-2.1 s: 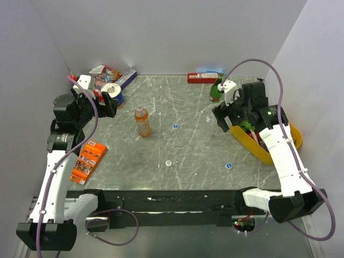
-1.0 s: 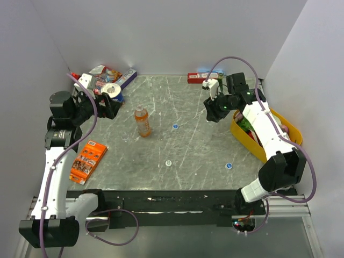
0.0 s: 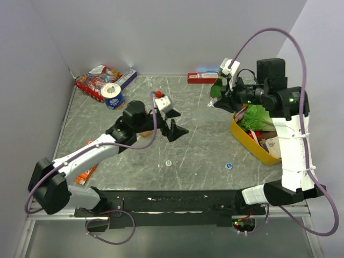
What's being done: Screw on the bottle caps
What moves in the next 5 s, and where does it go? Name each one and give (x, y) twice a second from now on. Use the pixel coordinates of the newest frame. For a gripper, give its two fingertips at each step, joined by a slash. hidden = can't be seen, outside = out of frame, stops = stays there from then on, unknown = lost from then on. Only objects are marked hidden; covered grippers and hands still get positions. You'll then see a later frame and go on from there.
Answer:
clear plastic bottle: (207, 111) (200, 105) (197, 108) (194, 112) (191, 115) (189, 119) (185, 123) (182, 124) (183, 122) (184, 121) (182, 127)
robot's left gripper: (180, 115)/(188, 130) (189, 113)/(198, 130) (184, 110)/(195, 125) (191, 116)/(200, 132) (193, 116)/(200, 132) (195, 121)/(200, 133) (186, 124)/(191, 136) (182, 126)/(188, 137) (184, 126)/(190, 136) (185, 125)/(191, 136) (183, 130)/(189, 141)
robot's right gripper: (215, 103)/(217, 100) (208, 94)/(210, 90) (208, 99)/(210, 95) (204, 104)/(205, 100) (203, 105)/(205, 101) (201, 108)/(205, 99) (222, 123)/(228, 108) (232, 174)/(226, 162) (230, 171)/(225, 162) (232, 172)/(228, 166) (229, 157)/(227, 152)

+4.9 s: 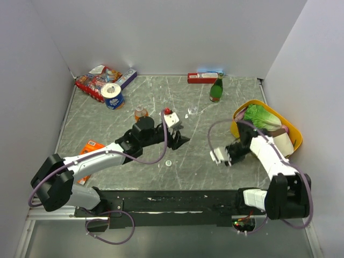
clear plastic bottle: (183, 124) (179, 138) (179, 142) (179, 144) (179, 145) (178, 145) (177, 143) (176, 139) (175, 135) (176, 131) (178, 137)
blue and white bottle cap: hidden hidden (204, 137) (199, 140) hidden hidden (192, 137) (190, 131) (187, 123) (184, 115) (190, 124)
robot's left gripper: (184, 129)/(190, 139) (182, 136)/(186, 148) (182, 137)/(185, 150) (183, 138)/(185, 150) (183, 139)/(184, 151) (181, 138)/(183, 150) (181, 135)/(184, 148) (177, 132)/(183, 143) (175, 131)/(183, 141) (179, 134)/(187, 142) (182, 135)/(188, 145)
robot's right gripper: (229, 161)/(227, 156) (212, 140)/(211, 133) (206, 140)/(205, 132) (202, 144)/(200, 137) (200, 144)/(198, 137) (199, 145)/(197, 139) (196, 141)/(195, 134) (191, 134)/(192, 128) (186, 124)/(190, 119) (188, 128)/(196, 118) (206, 134)/(206, 118)

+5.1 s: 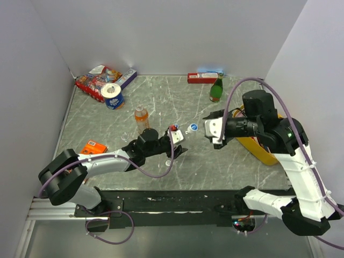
clear plastic bottle: (179, 139) (179, 141) (180, 142) (180, 142) (181, 142) (181, 141) (182, 130) (182, 126) (178, 129) (176, 141) (177, 140)
blue and white bottle cap: (193, 128) (195, 132) (197, 137) (198, 137) (198, 138) (196, 135) (192, 121) hidden (191, 116) (192, 135) (192, 137)
robot's left gripper: (183, 138)/(188, 149) (184, 137)/(187, 150) (185, 135)/(187, 147) (184, 135)/(187, 147) (184, 135)/(187, 147) (184, 134)/(187, 146) (175, 122)/(182, 132) (174, 125)/(182, 133) (179, 135)/(184, 146) (179, 141)/(181, 153) (181, 137)/(181, 149)
robot's right gripper: (204, 134)/(203, 119) (202, 141)/(195, 130) (200, 139)/(194, 130) (203, 140)/(197, 131) (203, 142)/(197, 133) (201, 140)/(197, 135) (192, 121)/(193, 115) (191, 117)/(198, 109) (204, 128)/(207, 114) (204, 148)/(197, 133) (196, 146)/(191, 136)

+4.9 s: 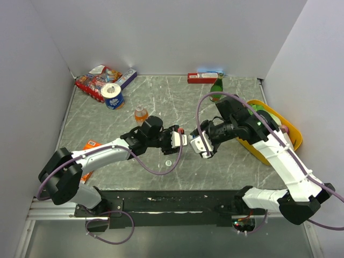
clear plastic bottle: (177, 140) (178, 139) (183, 127) (180, 132) (176, 140) (175, 143) (175, 143) (175, 143) (176, 139) (179, 123) (177, 118)
blue and white bottle cap: (192, 137) hidden (192, 118) hidden (191, 132) (191, 139) (191, 140) (191, 140) (190, 139) hidden hidden
robot's left gripper: (181, 137)/(181, 149) (180, 135)/(181, 147) (175, 124)/(183, 132) (174, 125)/(183, 133) (178, 141)/(180, 152) (180, 139)/(180, 151) (179, 140)/(179, 152) (179, 140)/(180, 152) (179, 134)/(181, 146) (174, 118)/(182, 126) (172, 121)/(181, 128)
robot's right gripper: (197, 146)/(191, 135) (194, 141)/(191, 135) (191, 117)/(194, 113) (193, 93)/(198, 89) (202, 145)/(197, 130) (198, 148)/(191, 136) (196, 148)/(191, 139) (193, 145)/(188, 136) (191, 140)/(188, 133) (183, 111)/(185, 105) (177, 101)/(181, 91)

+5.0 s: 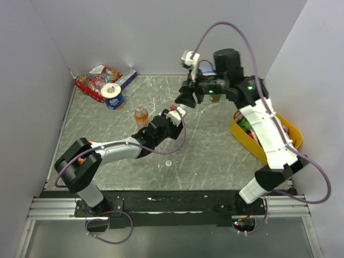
clear plastic bottle: (177, 118) (173, 136) (172, 139) (172, 139) (174, 134) (179, 120) (173, 125) (172, 137) (173, 139) (174, 134) (180, 117)
blue and white bottle cap: hidden (187, 127) (186, 132) hidden hidden hidden (182, 112) (188, 131) (189, 136) hidden hidden
robot's left gripper: (173, 119)/(182, 127) (175, 133)/(179, 144) (176, 135)/(179, 147) (177, 136)/(179, 148) (175, 132)/(179, 143) (172, 120)/(182, 127) (170, 126)/(177, 134) (176, 138)/(177, 149) (178, 137)/(178, 150) (178, 136)/(178, 148) (171, 116)/(180, 124)
robot's right gripper: (176, 100)/(180, 91) (195, 133)/(191, 118) (193, 143)/(187, 130) (190, 140)/(186, 131) (186, 131)/(185, 126) (184, 107)/(187, 104) (197, 90)/(204, 79) (196, 135)/(192, 120) (193, 143)/(187, 131) (189, 139)/(186, 133) (184, 103)/(188, 101)

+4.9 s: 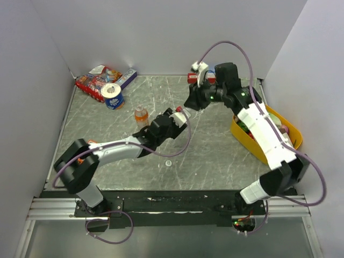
clear plastic bottle: (181, 118) (176, 115) (180, 117) (181, 117) (181, 116) (191, 111) (199, 108) stops
blue and white bottle cap: hidden (184, 100) (186, 101) (187, 100) (187, 99) (194, 98) (200, 96) (201, 97) hidden hidden hidden
robot's left gripper: (171, 116)/(180, 125) (171, 117)/(180, 124) (183, 124)/(190, 132) (185, 125)/(191, 134) (185, 125)/(191, 133) (179, 124)/(189, 136) (174, 122)/(185, 136) (171, 117)/(182, 131) (171, 117)/(182, 131) (168, 102)/(180, 115) (86, 69)/(107, 71)
robot's right gripper: (184, 106)/(188, 102) (194, 85)/(200, 82) (182, 106)/(190, 96) (184, 99)/(193, 91) (184, 101)/(187, 97) (189, 98)/(192, 94) (198, 98)/(202, 94) (199, 99)/(203, 96) (198, 102)/(206, 95) (197, 89)/(208, 81) (152, 118)/(156, 103)

